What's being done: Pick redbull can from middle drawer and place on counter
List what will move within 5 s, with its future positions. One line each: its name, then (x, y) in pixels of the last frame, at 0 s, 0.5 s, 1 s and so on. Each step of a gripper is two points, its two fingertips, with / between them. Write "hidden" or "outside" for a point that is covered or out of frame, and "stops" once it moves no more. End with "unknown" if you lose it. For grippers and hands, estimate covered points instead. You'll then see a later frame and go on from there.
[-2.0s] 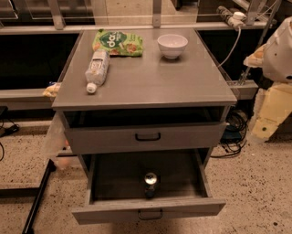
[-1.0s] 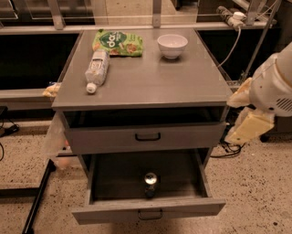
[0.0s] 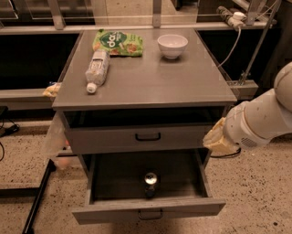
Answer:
robot gripper with yellow fingers: (204, 144)/(204, 140) (201, 149)/(201, 145) (190, 164)/(191, 160) (182, 175)/(182, 171) (179, 179)/(179, 175) (176, 183)/(176, 180) (173, 185)/(173, 181) (170, 198)/(173, 169) (165, 199)/(171, 163) (160, 194)/(166, 161) (157, 191)/(162, 162)

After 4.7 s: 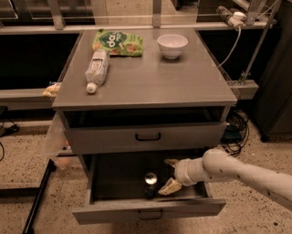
redbull can: (150, 186) (150, 186) (150, 186) (150, 186) (150, 186) (151, 185) (153, 184) (158, 177) (162, 163) (163, 156) (164, 149)
robot gripper with yellow fingers: (159, 192)/(165, 161) (156, 190)/(161, 162) (152, 189)/(157, 165) (149, 189)/(153, 167) (146, 189)/(150, 170) (148, 188)/(151, 171) (149, 187)/(152, 171) (154, 180)/(156, 165) (157, 166)/(160, 150) (158, 159)/(161, 143) (159, 152)/(162, 136)

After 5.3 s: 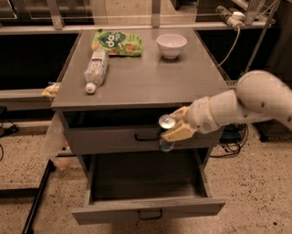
redbull can: (167, 133) (170, 90) (160, 65) (163, 61) (167, 54) (170, 51) (172, 56) (175, 63) (177, 69) (177, 73) (178, 74)
robot gripper with yellow fingers: (162, 136)/(165, 120) (164, 93)/(167, 75) (152, 69)/(155, 49) (155, 65)/(158, 46) (159, 55)/(162, 39) (162, 51)/(164, 37) (163, 54)/(167, 42) (167, 61)/(170, 49) (170, 66)/(173, 54) (171, 70)/(174, 58) (171, 71)/(174, 59)

